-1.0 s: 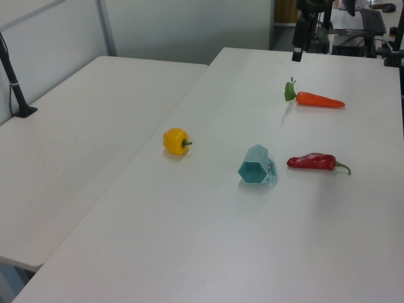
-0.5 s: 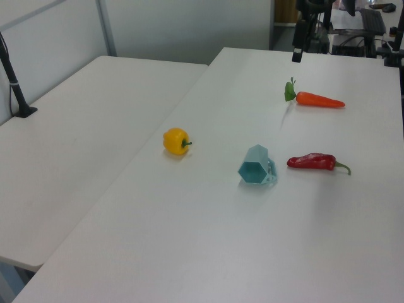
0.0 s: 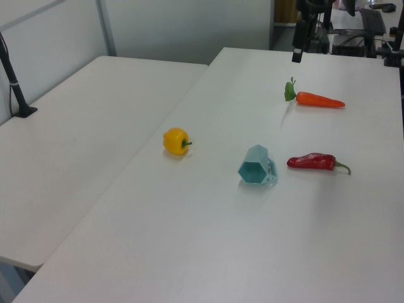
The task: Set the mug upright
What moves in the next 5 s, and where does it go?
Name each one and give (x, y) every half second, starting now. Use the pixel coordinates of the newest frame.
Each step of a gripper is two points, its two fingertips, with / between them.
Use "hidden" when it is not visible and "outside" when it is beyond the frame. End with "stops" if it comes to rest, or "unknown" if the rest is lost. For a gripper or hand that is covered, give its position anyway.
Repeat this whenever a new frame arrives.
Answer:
light blue hexagonal mug: (256, 166) (256, 166) (256, 166) (256, 166) (256, 166) (256, 166) (256, 166) (256, 166) (257, 164) (260, 156) (268, 145)
gripper: (309, 53)/(302, 62) (309, 53)/(302, 62) (309, 51)/(302, 60) (305, 59)/(296, 71) (289, 90)/(276, 110) (267, 132)/(254, 156) (260, 150)/(248, 177) (261, 144)/(251, 171) (272, 142)/(265, 170) (271, 145)/(269, 154) (274, 137)/(273, 140)

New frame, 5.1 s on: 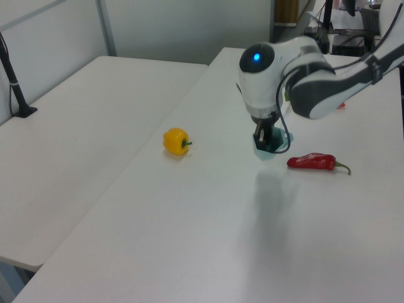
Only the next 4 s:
light blue hexagonal mug: (270, 143) (272, 157) (257, 169) (251, 174) stops
gripper: (276, 135)/(275, 137) (281, 150)/(280, 152) (263, 165)/(261, 167) (261, 170)/(260, 172) (265, 167)/(257, 176) (266, 153)/(253, 167) (285, 97)/(271, 108) (319, 40)/(304, 47) (316, 34)/(307, 41)

